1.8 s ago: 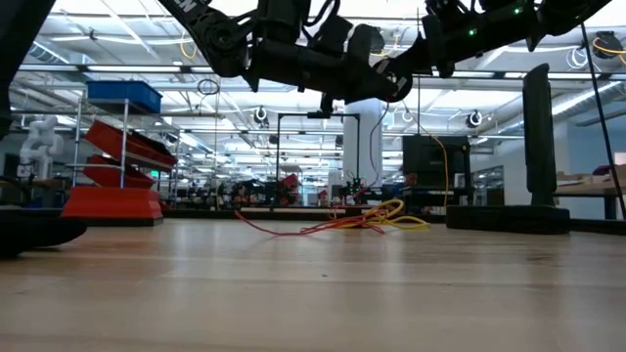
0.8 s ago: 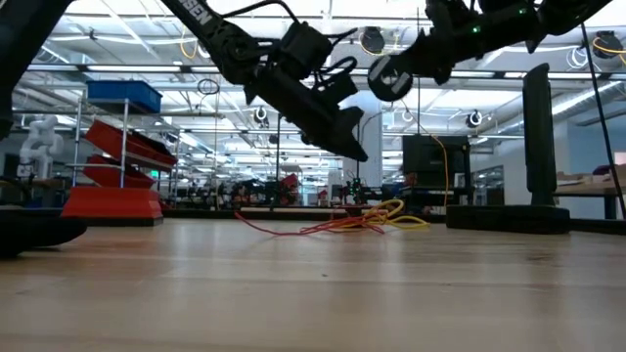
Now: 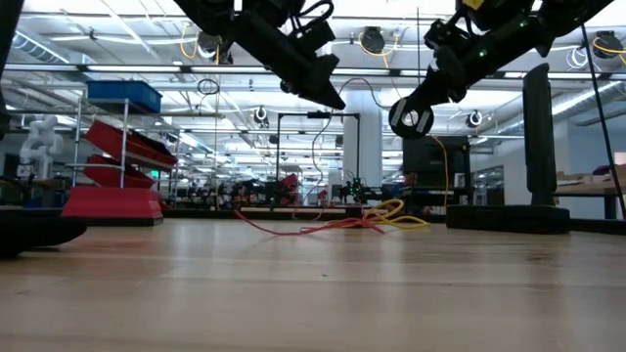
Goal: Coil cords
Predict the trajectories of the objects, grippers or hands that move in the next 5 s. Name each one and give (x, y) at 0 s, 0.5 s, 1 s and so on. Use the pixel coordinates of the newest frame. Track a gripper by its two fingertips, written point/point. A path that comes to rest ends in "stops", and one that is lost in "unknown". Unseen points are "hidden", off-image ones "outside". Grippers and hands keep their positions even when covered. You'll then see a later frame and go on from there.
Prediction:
black spool: (411, 117) (404, 104) (390, 67) (396, 70) (401, 72) (402, 68) (400, 59) (401, 68) (403, 95) (403, 114) (400, 111)
red cord: (330, 191) (334, 187) (335, 198) (335, 199) (335, 200) (334, 199) (333, 198) (332, 199) (331, 202) stops
robot's left gripper: (342, 106)/(342, 106) (378, 70)/(378, 70) (371, 157)/(371, 157) (305, 193)/(305, 194) (305, 184)/(311, 192) (364, 93)/(379, 90) (377, 93)/(394, 88) (381, 90)/(387, 89) (377, 107)/(377, 107) (375, 117)/(375, 117) (408, 106)/(408, 106)
robot's right gripper: (402, 108)/(402, 108) (400, 94)/(400, 94) (390, 57)/(390, 57) (386, 63)/(386, 63) (400, 66)/(400, 66) (397, 58)/(397, 58) (394, 47)/(394, 47) (394, 46)/(394, 46) (392, 82)/(392, 82) (401, 103)/(401, 103) (391, 97)/(391, 97)

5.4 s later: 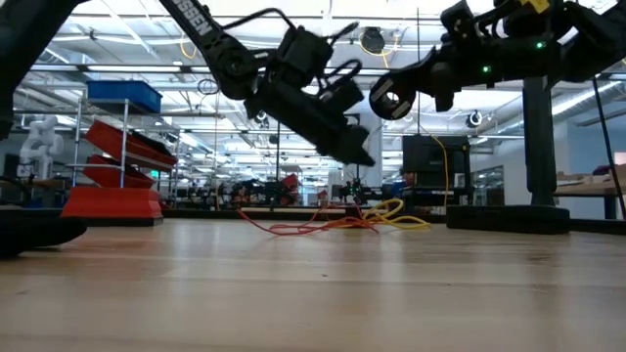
black spool: (392, 97) (401, 110) (410, 123) (405, 103) (408, 83) (421, 92) (422, 97) (410, 83) (405, 84) (408, 96) (411, 111)
robot's left gripper: (373, 161)/(373, 161) (359, 127)/(359, 127) (377, 100)/(377, 100) (382, 147)/(382, 147) (339, 181)/(339, 181) (324, 188)/(332, 196) (383, 111)/(396, 109) (378, 117)/(391, 118) (373, 127)/(384, 129) (377, 126)/(385, 128) (381, 126)/(385, 126)
robot's right gripper: (389, 78)/(389, 78) (403, 108)/(403, 108) (410, 114)/(410, 114) (400, 89)/(400, 89) (406, 71)/(406, 71) (418, 76)/(418, 76) (418, 80)/(418, 80) (405, 65)/(405, 65) (401, 65)/(401, 65) (403, 74)/(403, 74) (400, 76)/(400, 76)

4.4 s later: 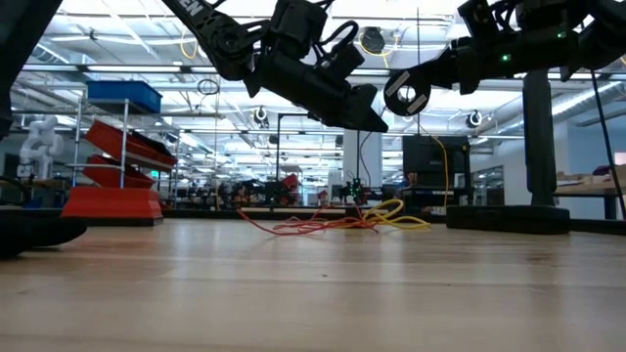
black spool: (407, 93) (411, 108) (414, 123) (410, 127) (401, 124) (395, 122) (401, 129) (410, 139) (405, 120) (415, 116) (434, 122)
robot's left gripper: (375, 126)/(386, 128) (380, 125)/(386, 126) (377, 136)/(378, 136) (382, 130)/(382, 130) (404, 123)/(404, 123) (371, 172)/(371, 172) (345, 170)/(345, 170) (349, 131)/(349, 131) (369, 141)/(369, 141) (326, 173)/(326, 173) (317, 177)/(318, 178)
robot's right gripper: (403, 74)/(403, 74) (401, 73)/(401, 73) (402, 92)/(402, 92) (406, 126)/(406, 126) (394, 119)/(394, 119) (387, 100)/(387, 100) (393, 113)/(393, 113) (401, 128)/(401, 128) (396, 110)/(396, 110) (405, 82)/(405, 82) (424, 103)/(424, 103)

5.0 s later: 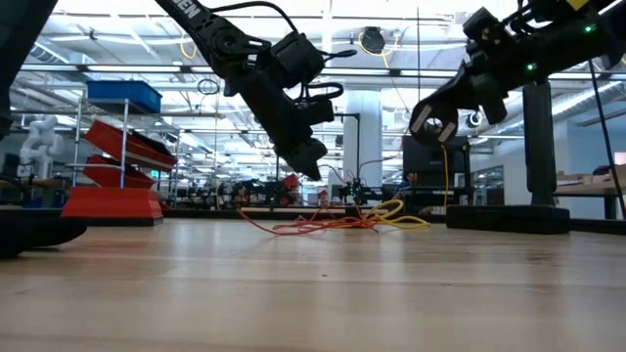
black spool: (434, 122) (447, 121) (460, 121) (459, 99) (448, 63) (438, 26) (433, 30) (428, 34) (423, 36) (419, 37) (425, 34)
red cord: (335, 209) (336, 210) (338, 212) (339, 207) (340, 200) (341, 192) stops
robot's left gripper: (317, 177)/(318, 178) (331, 180)/(334, 185) (348, 177)/(350, 179) (351, 140)/(354, 140) (390, 49)/(392, 39) (400, 22)/(406, 14) (398, 31)/(405, 21) (388, 23)/(394, 14) (393, 38)/(399, 28) (399, 35)/(401, 31) (404, 25)/(406, 21)
robot's right gripper: (424, 103)/(424, 103) (436, 101)/(436, 101) (449, 112)/(449, 112) (451, 89)/(451, 89) (447, 22)/(447, 22) (427, 8)/(427, 8) (414, 16)/(414, 16) (413, 28)/(413, 28) (412, 16)/(412, 16) stops

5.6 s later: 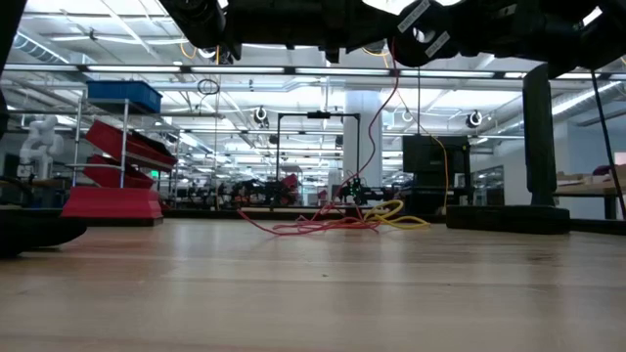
black spool: (422, 33) (419, 39) (417, 42) (413, 37) (409, 32) (407, 38) (407, 45) (406, 53) (398, 54) (393, 54) (390, 49)
robot's left gripper: (404, 23)/(404, 23) (404, 28)/(404, 27) (403, 27)/(403, 27) (406, 14)/(407, 13) (412, 8)/(413, 6) (415, 21)/(416, 20) (413, 33)/(414, 33) (409, 40)/(409, 40) (398, 39)/(398, 39) (393, 37)/(393, 37) (389, 33)/(389, 33)
robot's right gripper: (407, 16)/(407, 16) (417, 34)/(413, 36) (420, 44)/(420, 45) (419, 33)/(419, 33) (413, 27)/(413, 27) (412, 23)/(412, 23) (412, 22)/(412, 22) (409, 39)/(407, 40) (424, 29)/(423, 31) (427, 41)/(425, 44) (422, 65)/(419, 68)

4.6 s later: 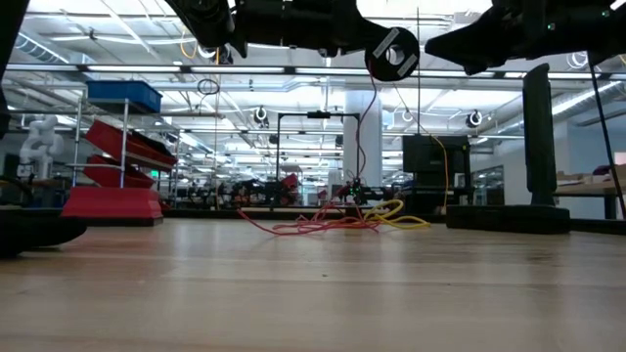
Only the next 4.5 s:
black spool: (392, 54) (390, 48) (388, 41) (388, 35) (389, 29) stops
robot's left gripper: (393, 36)/(393, 36) (387, 34)/(387, 34) (385, 24)/(385, 24) (384, 19)/(384, 19) stops
robot's right gripper: (427, 45)/(425, 48) (417, 70)/(414, 73) (378, 102)/(378, 103) (365, 109)/(365, 110) (362, 115)/(363, 115) (362, 123)/(362, 123) (353, 121)/(354, 121) (356, 146)/(356, 145) (370, 142)/(370, 141) (366, 129)/(367, 129)

